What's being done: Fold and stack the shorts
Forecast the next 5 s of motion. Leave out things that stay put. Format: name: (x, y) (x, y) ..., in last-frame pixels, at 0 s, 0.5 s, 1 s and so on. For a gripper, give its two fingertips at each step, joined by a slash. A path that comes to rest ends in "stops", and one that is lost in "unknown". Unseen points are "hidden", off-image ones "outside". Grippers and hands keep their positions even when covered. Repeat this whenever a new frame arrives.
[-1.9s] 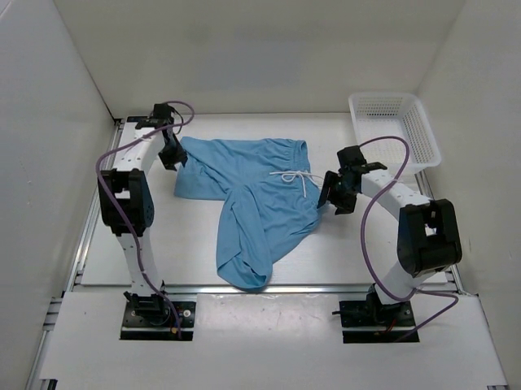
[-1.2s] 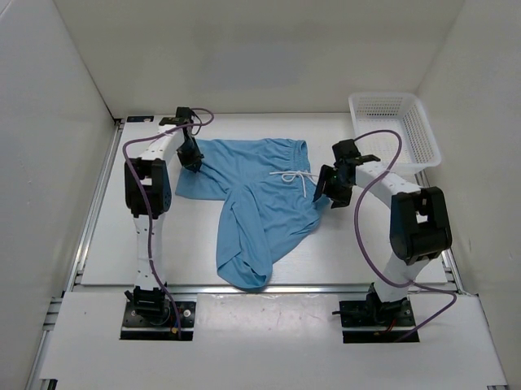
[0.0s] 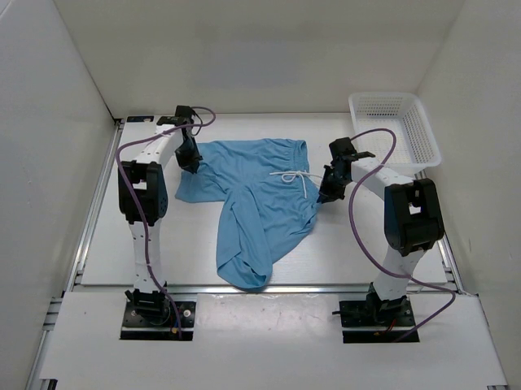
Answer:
robot's left gripper: (195, 173)/(195, 173) (186, 172)/(188, 171) (177, 184)/(188, 181) (233, 215)/(235, 215) (235, 256)/(247, 256) (232, 248)/(232, 248) (192, 232)/(196, 231) (186, 203)/(189, 201) (199, 265)/(214, 252) (212, 258)/(212, 258) (171, 209)/(184, 198)
robot's right gripper: (320, 201)/(320, 201) (323, 205)/(323, 205) (324, 204)/(324, 204) (324, 204)/(324, 204) (325, 202)/(325, 202) (326, 202)/(326, 202) (327, 208)/(327, 208) stops

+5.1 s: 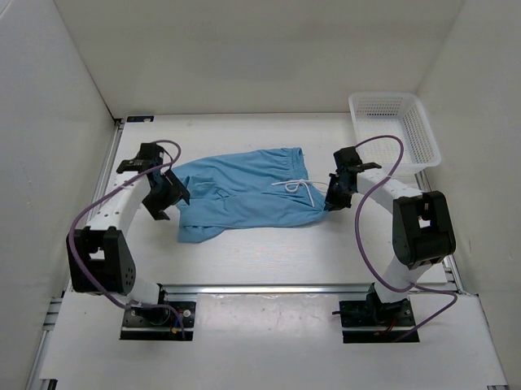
blue shorts: (247, 194) (247, 194) (247, 194) (247, 194) (247, 194) (247, 194) (247, 194) (247, 194) (245, 191) (262, 172) (249, 186)
robot's left gripper: (169, 217)/(187, 203) (179, 225)/(195, 214) (186, 227)/(195, 221) (185, 221)/(191, 217) (186, 215)/(186, 215) (174, 209)/(194, 195) (180, 227)/(197, 217) (188, 221)/(189, 220) (180, 211)/(180, 211) (147, 142)/(147, 142) (79, 143)/(79, 143)
robot's right gripper: (327, 209)/(327, 209) (327, 208)/(327, 208) (327, 208)/(327, 208) (327, 208)/(327, 208) (327, 208)/(327, 208) (327, 209)/(327, 209) (327, 209)/(327, 209) (327, 209)/(327, 209) (328, 208)/(328, 208) (344, 158)/(344, 158) (402, 153)/(402, 153)

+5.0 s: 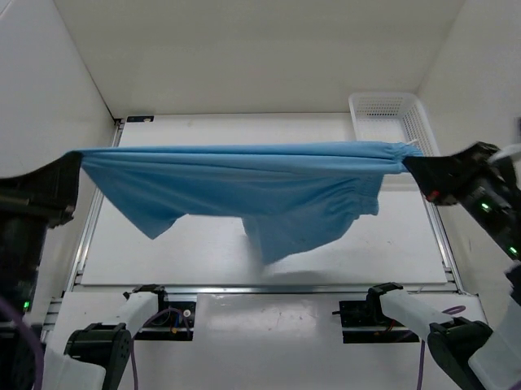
blue shorts: (248, 187) (257, 219) (260, 201) (257, 190) (262, 195) (272, 213) (281, 230) (281, 230) (280, 229) (279, 228) (278, 237)
robot's left gripper: (73, 148)/(73, 148) (107, 130)/(107, 130) (175, 134)/(175, 134) (165, 120)/(165, 120) (206, 171)/(206, 171) (224, 253)/(224, 253) (202, 267)/(228, 255) (209, 269)/(224, 262) (218, 256)/(219, 256) (216, 251)/(216, 251) (212, 244)/(212, 244)
robot's right gripper: (408, 154)/(408, 154) (381, 165)/(381, 165) (329, 168)/(329, 168) (316, 132)/(316, 132) (327, 155)/(327, 155) (349, 184)/(349, 184) (350, 222)/(370, 231) (345, 238)/(366, 255) (347, 226)/(362, 239) (353, 209)/(353, 209) (345, 264)/(349, 267)

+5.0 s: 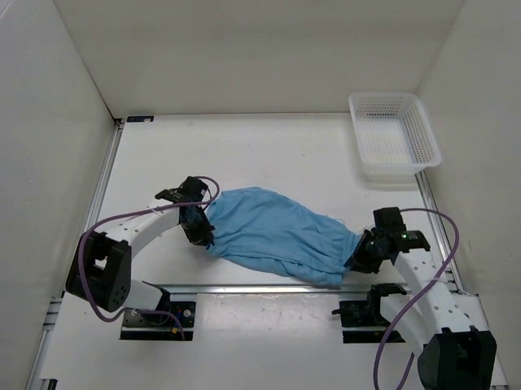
blue shorts: (278, 236) (279, 239) (277, 222) (272, 197) (269, 212) (269, 217) (269, 217) (269, 217) (276, 212) (275, 213) (269, 219)
robot's left gripper: (212, 244)/(212, 244) (212, 242)/(212, 241) (214, 227)/(214, 227) (182, 124)/(182, 124) (180, 229)/(198, 213) (182, 228)/(198, 217) (203, 255)/(225, 246) (217, 247)/(217, 247) (202, 187)/(202, 187) (192, 183)/(192, 183) (193, 223)/(193, 223)
robot's right gripper: (345, 264)/(349, 267) (329, 261)/(348, 277) (328, 265)/(328, 265) (337, 136)/(338, 137) (331, 207)/(353, 216) (348, 209)/(365, 216) (350, 218)/(362, 227) (346, 219)/(347, 221) (355, 189)/(355, 190) (350, 194)/(350, 194) (339, 251)/(347, 256)

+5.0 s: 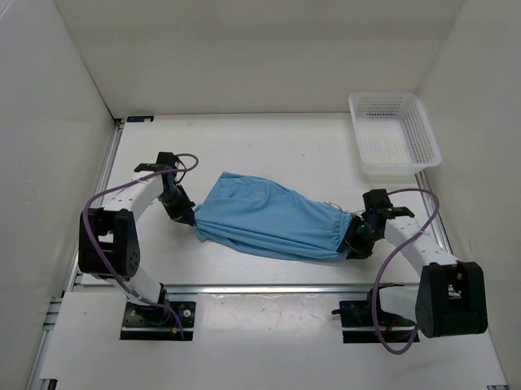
blue shorts: (269, 219) (269, 219) (269, 218) (266, 187) (263, 215) (265, 213) (266, 211) (249, 212) (243, 213) (240, 211) (237, 209)
robot's left gripper: (193, 223)/(193, 223) (184, 225)/(205, 211) (203, 233)/(205, 231) (194, 200)/(194, 199) (185, 243)/(207, 230) (195, 215)/(195, 215) (207, 219)/(207, 219) (209, 219)/(209, 219) (196, 222)/(214, 211) (182, 192)/(197, 184) (224, 211)/(241, 207)
robot's right gripper: (339, 251)/(347, 256) (338, 232)/(359, 247) (335, 238)/(341, 242) (333, 192)/(334, 193) (337, 217)/(339, 218) (343, 212)/(345, 213) (323, 187)/(326, 187) (260, 188)/(263, 187) (225, 192)/(241, 189) (268, 194)/(269, 194) (307, 212)/(314, 213)

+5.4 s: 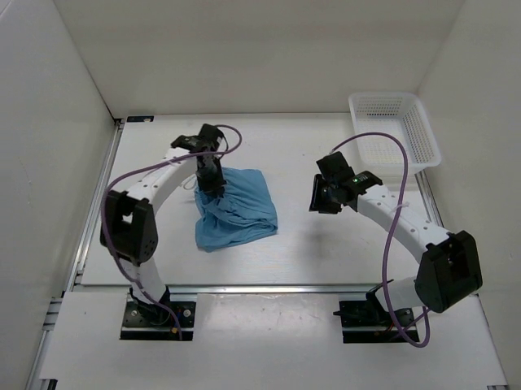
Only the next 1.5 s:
blue shorts: (235, 208) (222, 209) (222, 210) (227, 208)
robot's left gripper: (219, 197)/(221, 197) (192, 207)/(212, 200) (193, 202)/(205, 196) (195, 205)/(207, 200)
robot's right gripper: (311, 209)/(318, 210) (296, 206)/(306, 207) (249, 207)/(267, 207) (266, 218)/(266, 218)

